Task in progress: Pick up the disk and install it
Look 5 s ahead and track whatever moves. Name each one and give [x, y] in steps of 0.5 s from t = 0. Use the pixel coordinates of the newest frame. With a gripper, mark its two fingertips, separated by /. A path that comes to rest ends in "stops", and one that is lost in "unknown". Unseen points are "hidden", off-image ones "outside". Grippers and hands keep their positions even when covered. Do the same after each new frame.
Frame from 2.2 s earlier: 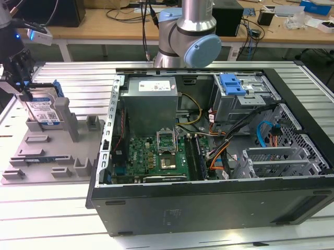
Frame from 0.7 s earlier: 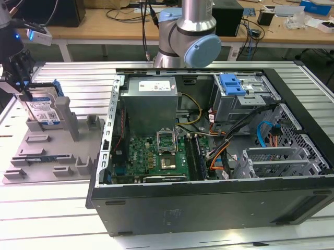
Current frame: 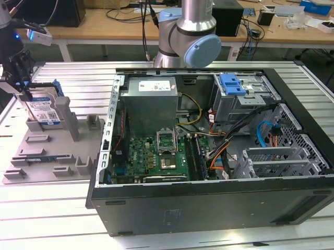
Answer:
hard drive in blue caddy: [44, 105] [43, 103] [39, 97] [36, 92] [33, 87] [31, 81] [27, 72] [23, 62] [19, 54] [16, 47] [16, 47]
gripper: [31, 95]/[28, 102] [31, 95]/[28, 102] [26, 85]/[22, 91] [22, 78]/[18, 84] [19, 72]/[15, 79] [16, 66]/[11, 72] [12, 59]/[7, 65] [7, 48]/[2, 54] [1, 34]/outside outside outside

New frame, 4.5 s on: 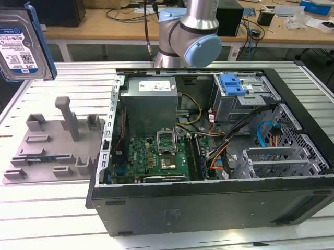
hard drive in blue caddy: [16, 47] [16, 47] [16, 47] [18, 44] [21, 42] [23, 41] [27, 42] [32, 44] [37, 45] [45, 49] [54, 52]
gripper: outside outside outside outside [5, 23]/outside [7, 22]/[0, 27] [9, 23]/[3, 29] [13, 24]/[7, 30] [19, 26]/[12, 32] [26, 28]/[20, 34] [35, 31]/[29, 38]

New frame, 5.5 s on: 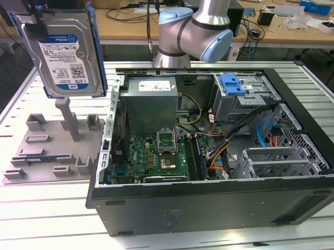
hard drive in blue caddy: [63, 55] [73, 59] [83, 62] [102, 67] [123, 72] [140, 76] [157, 80] [173, 84] [181, 85] [190, 86] [196, 87]
gripper: [46, 34]/[41, 41] [55, 37]/[50, 45] [66, 41]/[61, 48] [82, 45]/[78, 53] [100, 48]/[98, 57] [121, 53]/[120, 62] [138, 56]/[138, 66] [155, 60]/[156, 70] [175, 63]/[178, 74] stops

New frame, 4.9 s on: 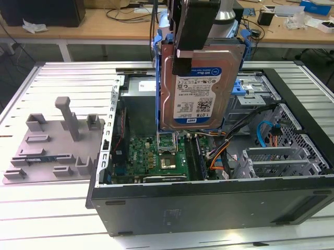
hard drive in blue caddy: [196, 87] [196, 87] [196, 87] [197, 89] [199, 90] [202, 90] [211, 91] [221, 93] [233, 94] [248, 96] [264, 98]
gripper: [177, 63]/[179, 74] [177, 63]/[180, 74] [177, 63]/[180, 74] [177, 64]/[180, 75] [178, 65]/[181, 77] [183, 65]/[186, 76] [190, 66]/[194, 78] [202, 67]/[206, 79] [217, 69]/[222, 81] [234, 71]/[240, 83] [250, 72]/[257, 85]

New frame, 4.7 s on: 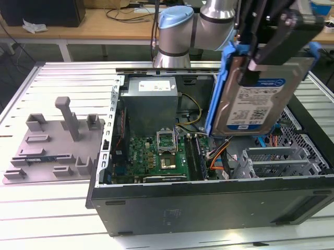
hard drive in blue caddy: [254, 96] [270, 98] [287, 101] [303, 102] [307, 103] [310, 103] [310, 103] [312, 104] [312, 105] stops
gripper: [240, 71]/[246, 83] [257, 73]/[265, 86] [277, 76]/[286, 88] [291, 77]/[301, 90] [297, 78]/[307, 91] [298, 78]/[308, 91] [298, 78]/[308, 91] [299, 78]/[309, 91] [300, 79]/[310, 92] [299, 81]/[309, 94] [299, 82]/[309, 95]

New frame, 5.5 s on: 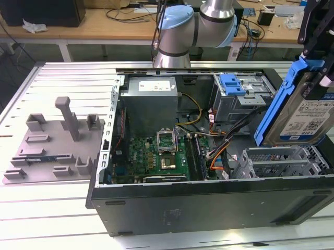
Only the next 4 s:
hard drive in blue caddy: [311, 107] [310, 108] [308, 108] [308, 108] [307, 109] [306, 110] stops
gripper: [298, 83]/[308, 96] [298, 84]/[308, 96] [296, 84]/[306, 96] [295, 84]/[305, 97] [294, 85]/[304, 98] [294, 87]/[303, 99] [293, 88]/[302, 100] stops

